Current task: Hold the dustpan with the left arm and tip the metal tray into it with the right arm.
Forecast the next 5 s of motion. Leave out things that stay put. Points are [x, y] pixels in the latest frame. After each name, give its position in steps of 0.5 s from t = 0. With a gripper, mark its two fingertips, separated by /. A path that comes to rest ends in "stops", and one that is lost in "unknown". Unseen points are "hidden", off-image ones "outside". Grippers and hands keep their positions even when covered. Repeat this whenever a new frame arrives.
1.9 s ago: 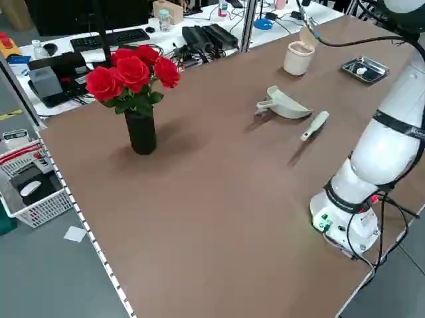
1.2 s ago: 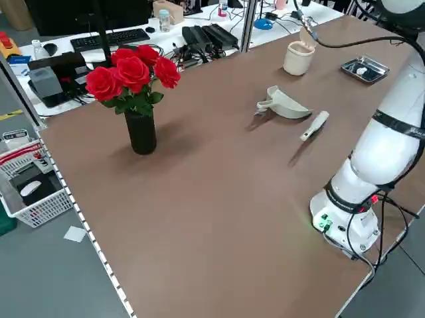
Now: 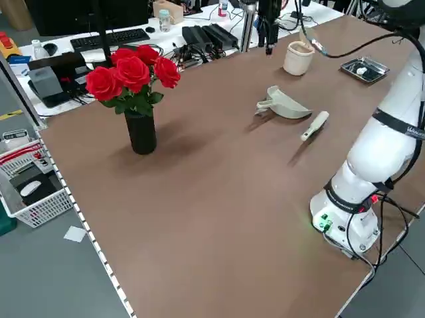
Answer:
pale dustpan: [286, 105] [286, 105] [286, 105] [286, 105] [286, 105] [286, 105] [287, 106] [287, 101] [285, 94] [301, 84] [321, 75]
robot's left gripper: [262, 46]/[269, 53] [260, 65]/[272, 73] [259, 85]/[273, 94] [258, 95]/[271, 105] [260, 98]/[273, 108] [261, 103]/[273, 112] [263, 106]/[270, 112] [262, 105]/[267, 109] [259, 92]/[264, 95] [284, 85]/[289, 88] [305, 79]/[310, 82]
robot's right gripper: [385, 28]/[382, 27] [376, 48]/[374, 47] [374, 55]/[373, 54] [372, 60]/[371, 59] [372, 62]/[371, 61] [372, 63]/[371, 63] [370, 63]/[370, 63] [370, 64]/[370, 63] [368, 56]/[368, 56] [371, 41]/[371, 41] [375, 19]/[375, 19]

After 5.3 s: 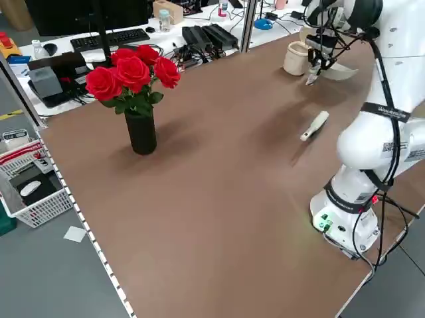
pale dustpan: [333, 69] [335, 68] [336, 67] [335, 67] [335, 67] [334, 66] [334, 66] [335, 67] [324, 68] [313, 69] [299, 55]
robot's left gripper: [312, 72]/[317, 75] [315, 72]/[320, 75] [314, 71]/[319, 74] [314, 71]/[319, 74] [313, 71]/[319, 73] [313, 70]/[319, 73] [313, 70]/[318, 73] [314, 70]/[319, 73] [307, 68]/[312, 70] [289, 68]/[294, 71] [271, 55]/[276, 58]
robot's right gripper: [376, 12]/[376, 12] [378, 7]/[378, 7] [376, 4]/[375, 5] outside/[368, 0] outside outside outside outside outside outside outside

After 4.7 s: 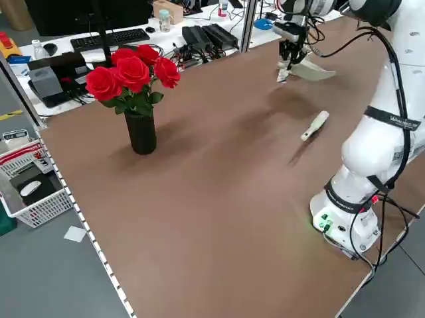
pale dustpan: [308, 69] [292, 45] [283, 35] [277, 35] [279, 33] [282, 30] [284, 29] [285, 29] [286, 30] stops
robot's left gripper: [283, 67]/[288, 70] [267, 43]/[272, 46] [257, 35]/[261, 39] [253, 31]/[257, 36] [256, 24]/[259, 29] [261, 17]/[264, 23] [264, 17]/[267, 23] [266, 13]/[268, 19] [270, 12]/[271, 18] [270, 12]/[271, 18] [274, 12]/[275, 18]
robot's right gripper: outside [388, 6]/[387, 6] [382, 30]/[382, 30] [372, 50]/[372, 50] [370, 55]/[369, 55] [370, 54]/[368, 53] [375, 33]/[372, 32] [387, 5]/[383, 6] outside outside outside

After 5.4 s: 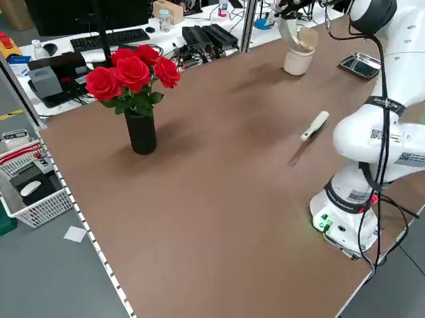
pale dustpan: [290, 30] [290, 30] [290, 30] [290, 29] [291, 28] [287, 28] [279, 28] [272, 28] [277, 58] [281, 88] [281, 94]
robot's left gripper: [274, 10]/[275, 16] [275, 8]/[275, 14] [278, 8]/[278, 14] [278, 5]/[278, 12] [281, 5]/[281, 11] outside/[282, 6] outside [255, 11]/[257, 18] [255, 66]/[259, 71] [260, 89]/[264, 94] [263, 94]/[267, 99]

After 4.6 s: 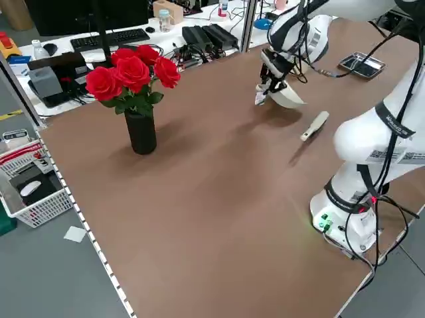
robot's left gripper: [260, 90]/[264, 95] [262, 95]/[266, 99] [250, 95]/[254, 99] [252, 98]/[256, 102] [253, 105]/[257, 108] [253, 105]/[257, 109] [252, 103]/[258, 108] [247, 88]/[261, 98] [247, 68]/[259, 78] [224, 48]/[232, 61] [226, 19]/[227, 33]

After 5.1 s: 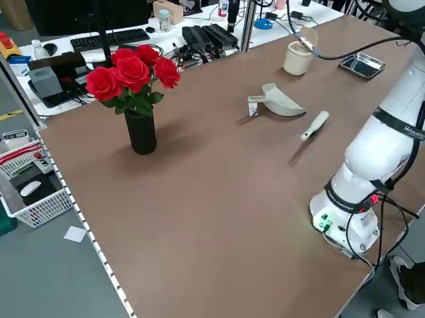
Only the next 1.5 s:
robot's left gripper: [233, 17]/[231, 30] [256, 18]/[241, 26] [262, 9]/[246, 13] [262, 8]/[245, 12]

